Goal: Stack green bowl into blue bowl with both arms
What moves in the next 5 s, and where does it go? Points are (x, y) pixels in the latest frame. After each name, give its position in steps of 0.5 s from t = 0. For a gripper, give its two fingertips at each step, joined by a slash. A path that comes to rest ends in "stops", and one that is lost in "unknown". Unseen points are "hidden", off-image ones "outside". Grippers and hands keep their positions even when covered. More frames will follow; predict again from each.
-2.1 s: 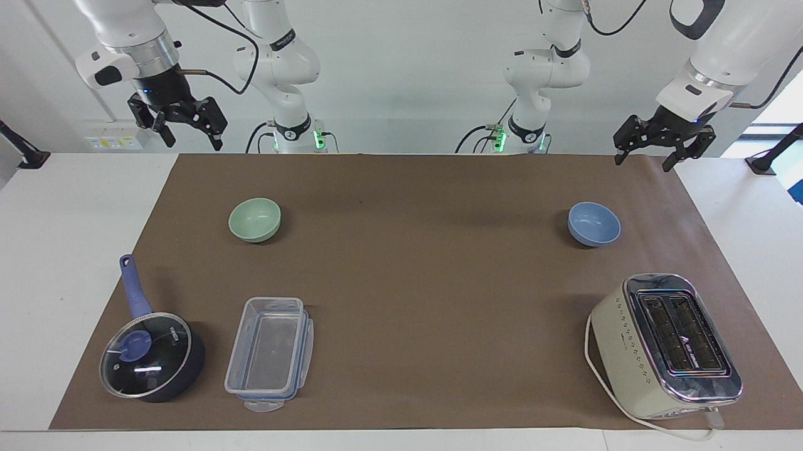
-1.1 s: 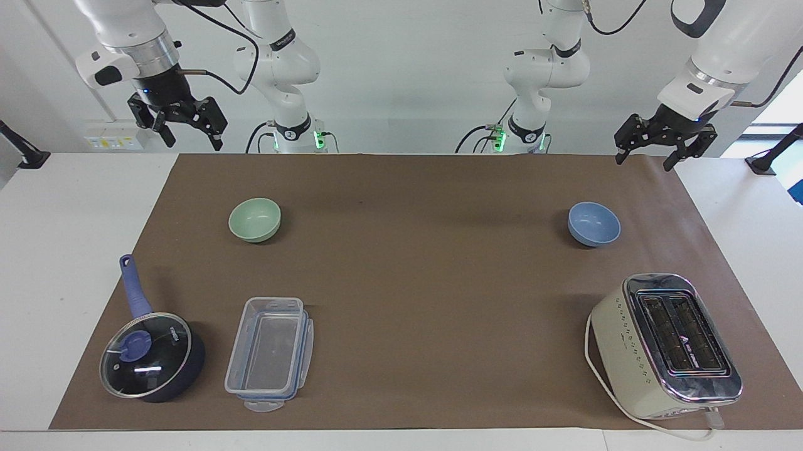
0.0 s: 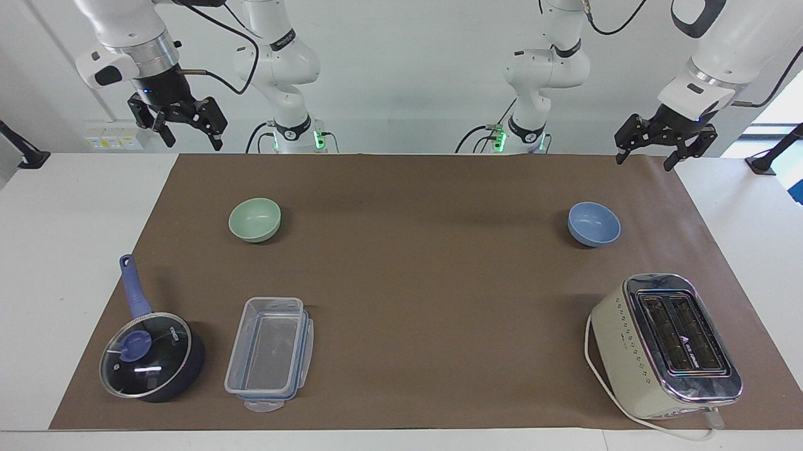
robot's left gripper: (622, 161)/(666, 167) (622, 161)/(666, 167) (622, 161)/(666, 167) (622, 161)/(666, 167) (622, 161)/(667, 167) (623, 161)/(667, 167) (623, 161)/(667, 167) (627, 161)/(671, 167) (626, 163)/(670, 168) (623, 193)/(661, 199) (620, 207)/(655, 213)

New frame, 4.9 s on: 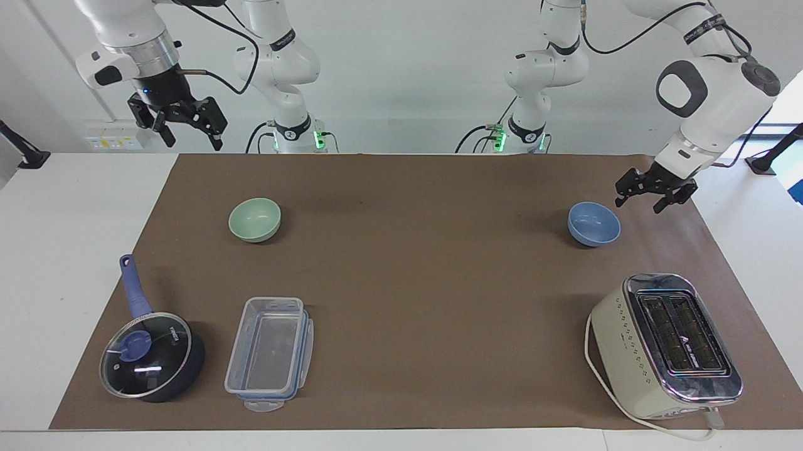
blue bowl: (593, 224) (593, 224) (593, 224) (593, 224) (595, 224) (596, 224) (593, 222) (577, 216) (540, 215) (491, 212) (443, 215)
robot's left gripper: (620, 205)/(656, 211) (622, 213)/(655, 219) (619, 221)/(650, 227) (611, 226)/(641, 231) (610, 229)/(626, 232) (616, 230)/(617, 231) (617, 230)/(619, 230) (602, 222)/(604, 222) (563, 222)/(564, 222) (514, 218)/(515, 219) (462, 218)/(463, 218)

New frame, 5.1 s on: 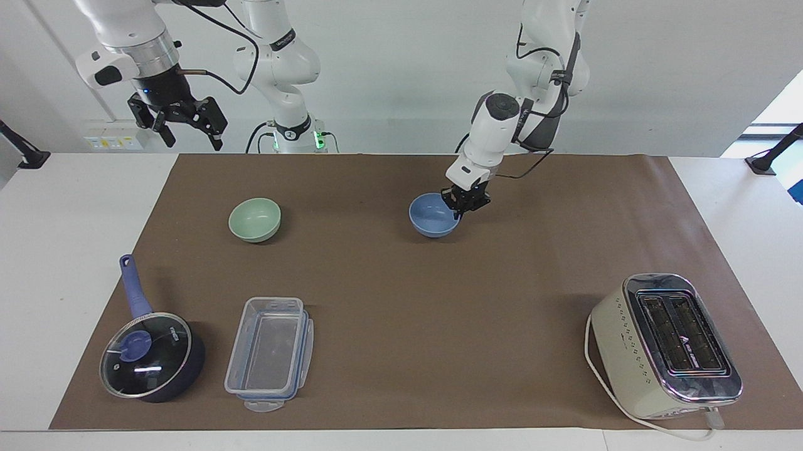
robot's left gripper: (455, 219)/(456, 219) (449, 222)/(450, 222) (443, 222)/(458, 223) (461, 210)/(494, 213) (531, 196)/(569, 201) (594, 179)/(638, 185) (612, 171)/(658, 177) (616, 168)/(662, 174) stops
robot's right gripper: (174, 144)/(218, 148) (174, 144)/(218, 148) (174, 144)/(218, 148) (174, 144)/(218, 148) (174, 144)/(219, 148) (175, 147)/(220, 149) (170, 149)/(215, 151) (170, 149)/(215, 152) (189, 186)/(230, 187) (208, 223)/(242, 222) (215, 223)/(242, 221)

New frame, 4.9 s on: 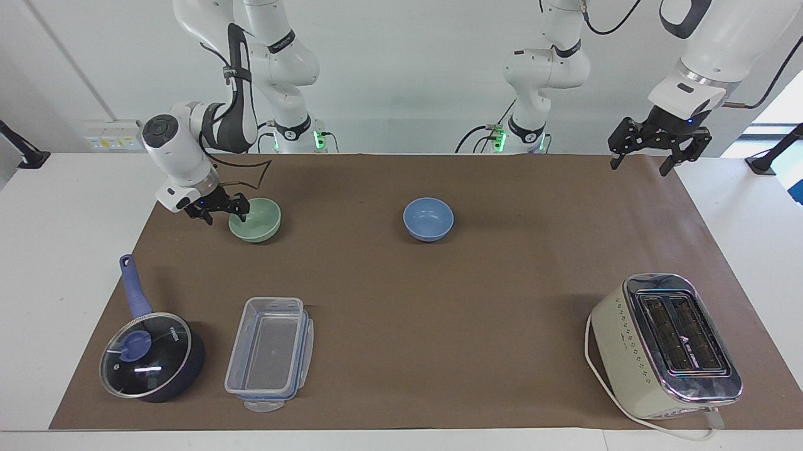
green bowl: (255, 220) (255, 220) (250, 210) (295, 197) (358, 197) (408, 198) (430, 201) (431, 209) stops
robot's right gripper: (211, 222)/(243, 220) (227, 224)/(233, 223) (224, 211)/(226, 211) (267, 200)/(269, 199) (330, 198)/(332, 198) (382, 196)/(384, 196) (404, 200)/(406, 200) (406, 208)/(407, 208) stops

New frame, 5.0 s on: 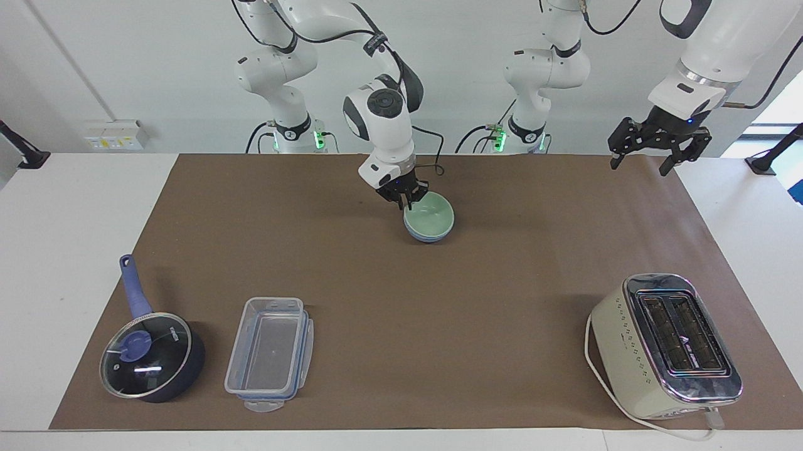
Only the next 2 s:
robot's right gripper: (402, 208)/(410, 208) (377, 212)/(410, 213) (310, 207)/(347, 212) (234, 190)/(273, 196) (195, 158)/(238, 163)

